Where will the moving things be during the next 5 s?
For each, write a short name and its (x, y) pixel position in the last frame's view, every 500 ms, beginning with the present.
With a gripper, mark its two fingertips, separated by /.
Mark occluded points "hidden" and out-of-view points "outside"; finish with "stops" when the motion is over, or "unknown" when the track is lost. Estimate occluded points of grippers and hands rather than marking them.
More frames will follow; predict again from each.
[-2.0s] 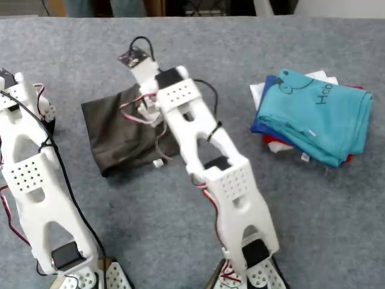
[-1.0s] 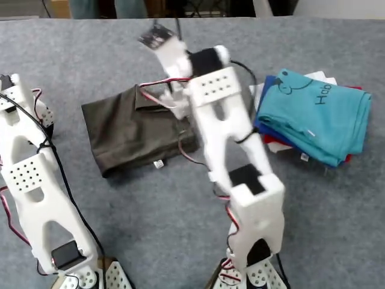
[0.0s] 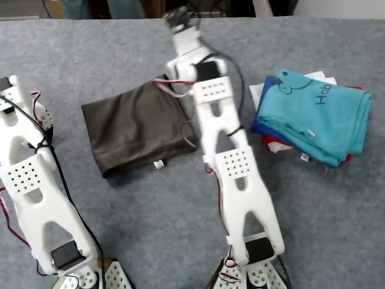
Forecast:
folded dark olive garment: (138, 126) (138, 126) (138, 126) (138, 126) (138, 126) (138, 126) (138, 126) (138, 125) (138, 123) (155, 95) (242, 69)
left gripper: (49, 142)/(43, 144) (49, 142)/(43, 144) (49, 142)/(43, 144) (49, 142)/(43, 144) (49, 142)/(43, 144) (61, 138)/(51, 141) (88, 126)/(72, 134) (104, 120)/(87, 128) (102, 122)/(94, 125) (118, 94)/(113, 96) (202, 65)/(198, 68)
right gripper: (188, 87)/(194, 85) (180, 92)/(187, 89) (165, 126)/(182, 123) (159, 127)/(183, 126) (163, 127)/(180, 127) (167, 125)/(173, 125) (167, 125)/(173, 125) (167, 123)/(173, 123) (166, 118)/(172, 118) (186, 90)/(192, 90) (282, 69)/(288, 71)

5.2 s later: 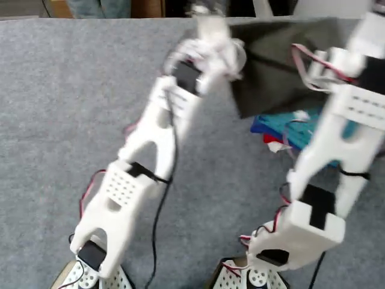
folded dark olive garment: (290, 67) (298, 84) (307, 102) (312, 113) stops
left gripper: (249, 61)/(245, 65) (202, 61)/(193, 65) (156, 61)/(141, 66) (121, 85)/(105, 89) (105, 144)/(93, 147) (89, 203)/(82, 205) (83, 218)/(77, 220) (80, 222)/(74, 225) stops
right gripper: (332, 70)/(339, 72) (328, 87)/(339, 92) (324, 105)/(340, 111) (312, 129)/(329, 136) (288, 164)/(301, 168) (265, 199)/(273, 200) (260, 206)/(267, 206) stops

